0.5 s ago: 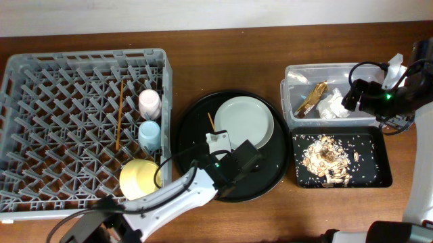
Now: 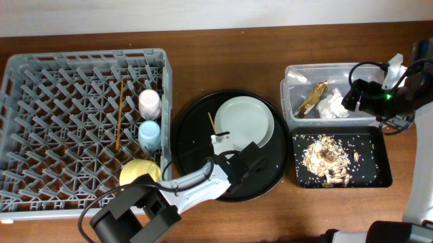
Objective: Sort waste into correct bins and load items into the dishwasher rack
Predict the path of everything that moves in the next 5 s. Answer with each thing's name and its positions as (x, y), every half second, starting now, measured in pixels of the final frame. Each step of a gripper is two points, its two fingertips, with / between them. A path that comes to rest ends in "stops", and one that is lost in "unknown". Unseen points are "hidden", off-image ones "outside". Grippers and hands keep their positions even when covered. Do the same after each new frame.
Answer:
pale grey plate: (244, 124) (244, 124) (244, 124) (244, 124) (241, 127) (229, 141) (229, 140) (164, 102) (121, 80) (122, 86) (122, 91)
wooden chopstick: (221, 144) hidden hidden hidden (130, 110) stops
robot's left gripper: (222, 163)/(229, 161) (158, 123)/(158, 123) (120, 114)/(120, 114) (217, 105)/(229, 111) (228, 151)/(228, 151) (221, 120)/(244, 132) (251, 152)/(260, 158) (233, 94)/(233, 94) (119, 72)/(119, 72) (112, 77)/(112, 77) (109, 80)/(118, 72)

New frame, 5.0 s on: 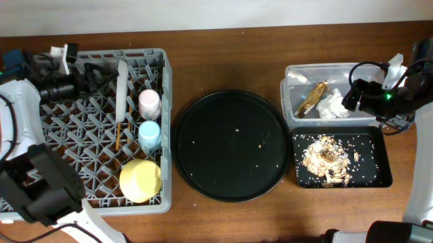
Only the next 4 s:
robot's left gripper: (109, 80)/(118, 72) (49, 100)/(77, 77) (48, 101)/(76, 77) (47, 101)/(76, 77) (47, 101)/(76, 77) (70, 158)/(119, 152) (100, 149)/(136, 145) (102, 158)/(137, 151) (102, 158)/(137, 151)
robot's right gripper: (343, 102)/(377, 116) (343, 102)/(377, 116) (340, 110)/(398, 98) (296, 147)/(331, 142) stops

